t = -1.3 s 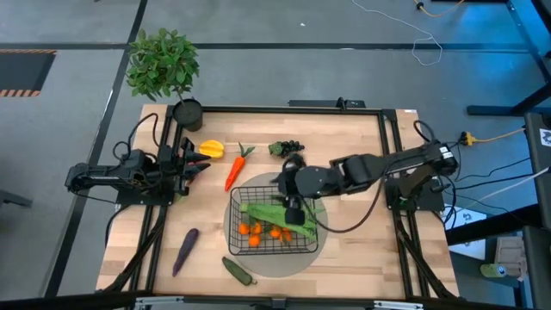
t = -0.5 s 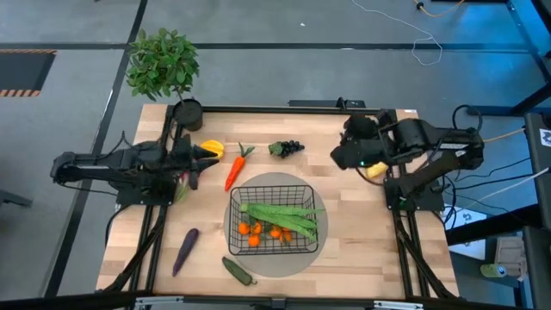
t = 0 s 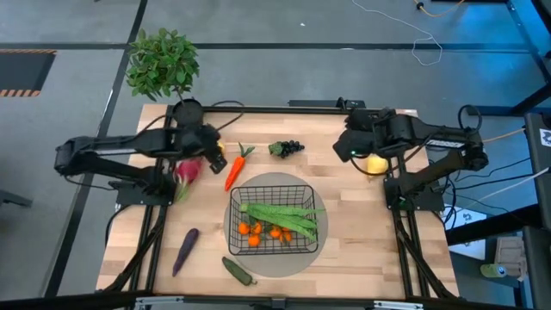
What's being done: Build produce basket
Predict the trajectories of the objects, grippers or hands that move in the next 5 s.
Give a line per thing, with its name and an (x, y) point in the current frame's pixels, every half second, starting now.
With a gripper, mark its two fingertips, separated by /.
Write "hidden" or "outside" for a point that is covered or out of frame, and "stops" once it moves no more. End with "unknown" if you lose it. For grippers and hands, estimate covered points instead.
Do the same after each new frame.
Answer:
yellow star fruit: (211, 149) (211, 149) (211, 149) (211, 149) (210, 151) (209, 152) (225, 151) (249, 185) (253, 210) (250, 214) (247, 219)
robot's left gripper: (220, 143)/(224, 148) (216, 140)/(219, 144) (213, 142)/(215, 147) (212, 144)/(212, 148) (214, 146)/(214, 151) (211, 151)/(211, 152) (222, 145)/(222, 145) (246, 187)/(246, 188) (254, 207)/(252, 213) (224, 213)/(223, 220) (180, 237)/(182, 244)
robot's right gripper: (349, 132)/(358, 125) (347, 141)/(355, 135) (345, 145)/(353, 137) (345, 146)/(353, 139) (345, 147)/(353, 140) (345, 148)/(353, 141) (345, 149)/(353, 142) stops

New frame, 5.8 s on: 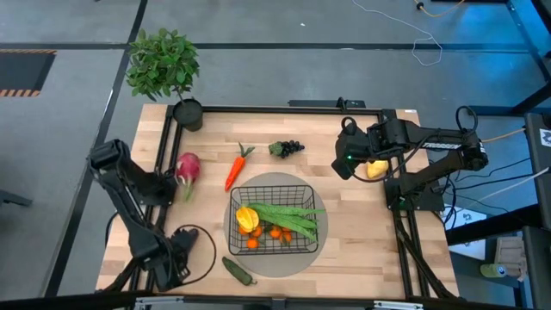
purple eggplant: (185, 251) (189, 247) (195, 243) (196, 242) stops
robot's left gripper: (171, 257)/(176, 263) (180, 261)/(185, 267) (189, 247)/(193, 253) (185, 250)/(189, 256) (184, 250)/(189, 255) (186, 243)/(190, 249) (185, 241)/(190, 247) (193, 239)/(198, 246) (190, 243)/(196, 250) (192, 244)/(198, 251) (187, 238)/(188, 240)

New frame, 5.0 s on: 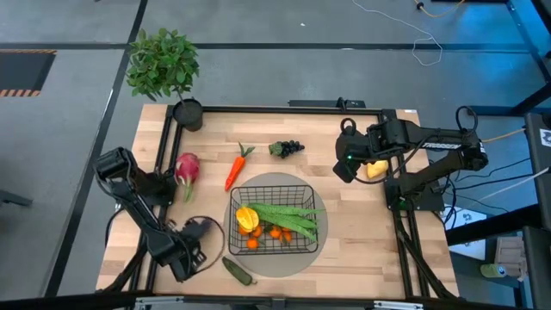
purple eggplant: (194, 239) (197, 224) (228, 216) (260, 208) stops
pink dragon fruit: (187, 171) (187, 171) (187, 171) (187, 171) (187, 171) (187, 171) (188, 171) (190, 169) (196, 162) (202, 156) (205, 152)
robot's left gripper: (187, 238)/(188, 240) (195, 223)/(196, 225) (255, 204)/(255, 206) (260, 199)/(259, 209) (228, 176)/(229, 186) (193, 160)/(199, 167) (172, 173)/(180, 178) (174, 177)/(181, 182) (209, 169)/(216, 174) (201, 163)/(209, 168) (178, 153)/(186, 156)

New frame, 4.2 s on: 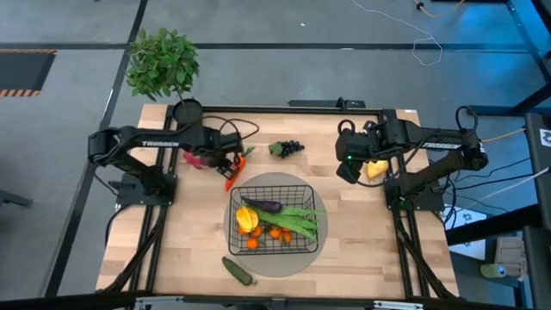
pink dragon fruit: (200, 158) (203, 154) (206, 150) (209, 146) (216, 143) (226, 139) (235, 135) stops
robot's left gripper: (220, 163)/(226, 168) (187, 155)/(196, 159) (168, 159)/(176, 161) (207, 155)/(215, 156) (220, 151)/(227, 155) (197, 139)/(205, 143) (225, 139)/(233, 142) (232, 135)/(237, 141) (224, 138)/(229, 146) stops
robot's right gripper: (346, 158)/(352, 149) (346, 158)/(351, 149) (347, 158)/(352, 149) (346, 158)/(352, 149) (346, 158)/(352, 149) (346, 158)/(351, 148) (346, 156)/(351, 147) (350, 147)/(359, 140) (365, 167)/(375, 164) (376, 174)/(383, 171) (363, 170)/(370, 169)

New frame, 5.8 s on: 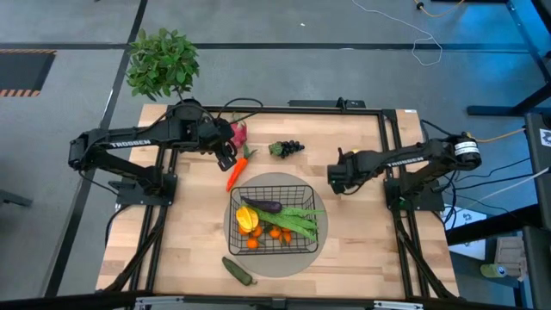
pale yellow pear: (356, 159) (355, 159) (349, 159) (346, 157) (345, 154) stops
robot's right gripper: (350, 180)/(356, 177) (370, 172)/(378, 171) (360, 167)/(366, 166) (346, 171)/(353, 170) (354, 157)/(361, 157) (355, 158)/(363, 157) (348, 173)/(355, 172) (343, 171)/(350, 170) stops

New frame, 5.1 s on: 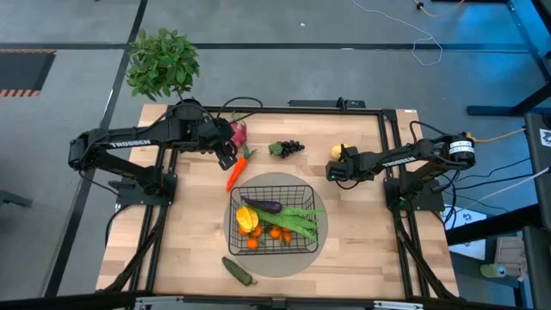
pale yellow pear: (342, 154) (337, 147) (318, 143) (299, 162) (294, 194) (291, 201) (292, 199) (296, 201) stops
robot's right gripper: (345, 168)/(347, 168) (344, 164)/(344, 164) (334, 141)/(334, 141) (315, 174)/(315, 174) (312, 200)/(312, 200) (310, 205)/(310, 205) (309, 206)/(310, 201) (313, 211)/(314, 202) (320, 196)/(322, 186) (318, 225)/(318, 215) (315, 199)/(314, 189)

